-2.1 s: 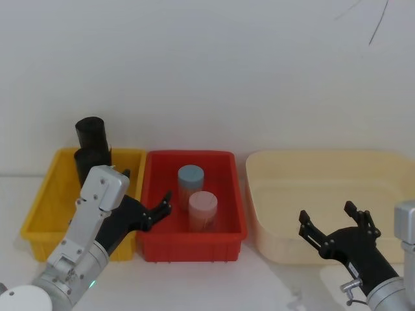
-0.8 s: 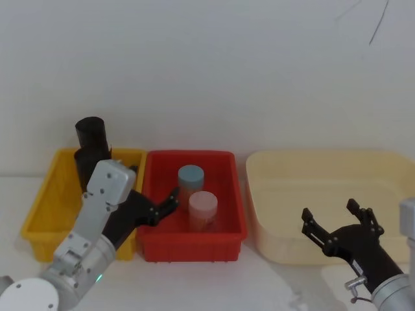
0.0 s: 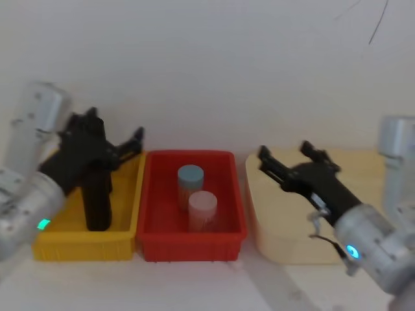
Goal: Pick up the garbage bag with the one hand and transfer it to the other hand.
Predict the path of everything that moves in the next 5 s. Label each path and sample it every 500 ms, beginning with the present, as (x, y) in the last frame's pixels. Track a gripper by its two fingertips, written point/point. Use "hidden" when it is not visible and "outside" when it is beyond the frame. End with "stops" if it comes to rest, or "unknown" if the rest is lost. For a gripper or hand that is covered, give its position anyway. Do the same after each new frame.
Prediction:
left gripper: (93, 109)/(141, 129) (25, 119)/(73, 132) (37, 135)/(78, 151) (49, 150)/(84, 170) (65, 152)/(93, 172) (86, 151)/(114, 171) (100, 151)/(127, 170) (104, 151)/(131, 171) stops
right gripper: (263, 148)/(305, 144) (209, 136)/(251, 130) (203, 142)/(244, 135) (197, 148)/(237, 141) (196, 152)/(236, 144) (194, 164)/(232, 155) (192, 177)/(230, 166) (191, 188)/(229, 175) (187, 196)/(224, 181) (184, 202)/(220, 185) (182, 208)/(217, 190)

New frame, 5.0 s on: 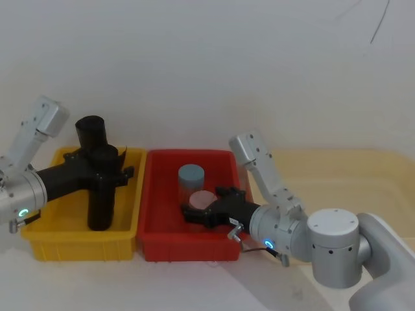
black garbage bag roll: (102, 187) (102, 187) (103, 187) (105, 181) (114, 159) (151, 110) (204, 77) (249, 70) (278, 65) (282, 65) (286, 65)
toothpick jar with pink lid: (203, 212) (203, 212) (207, 210) (209, 202) (220, 176) (262, 135) (319, 130) (358, 176) (382, 203) (386, 203) (390, 203)
left gripper: (107, 152)/(134, 171) (107, 152)/(133, 170) (111, 155)/(127, 167) (113, 150)/(129, 161) (124, 128)/(140, 140) (160, 79)/(176, 91) (213, 46)/(230, 59) (260, 37)/(275, 50) (290, 31)/(305, 45) (294, 31)/(309, 45) (298, 32)/(313, 46)
right gripper: (182, 208)/(217, 190) (187, 209)/(219, 192) (192, 207)/(217, 194) (194, 198)/(219, 186) (205, 171)/(232, 159) (247, 127)/(276, 117) (304, 118)/(335, 109) (343, 144)/(380, 136) (359, 156)/(399, 147) (339, 146)/(380, 135) (320, 137)/(360, 123)

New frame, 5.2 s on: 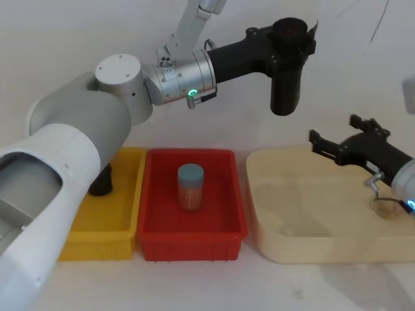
black garbage bag roll: (287, 65) (288, 65) (288, 65) (286, 66) (284, 67) (282, 67) (301, 71) (332, 79) (352, 104) (355, 154) (357, 185)
left gripper: (300, 32)/(315, 46) (300, 32)/(315, 46) (300, 32)/(315, 46) (300, 32)/(315, 46) (300, 32)/(315, 46) (298, 29)/(317, 48) (296, 27)/(319, 51) (295, 26)/(320, 52) stops
right gripper: (312, 133)/(353, 119) (278, 106)/(318, 92) (264, 90)/(303, 77) (258, 83)/(296, 71) (258, 79)/(290, 70) (258, 78)/(287, 71) (277, 83)/(306, 75) (309, 90)/(338, 83) (340, 101)/(368, 94) (372, 116)/(397, 110) (391, 126)/(414, 119)

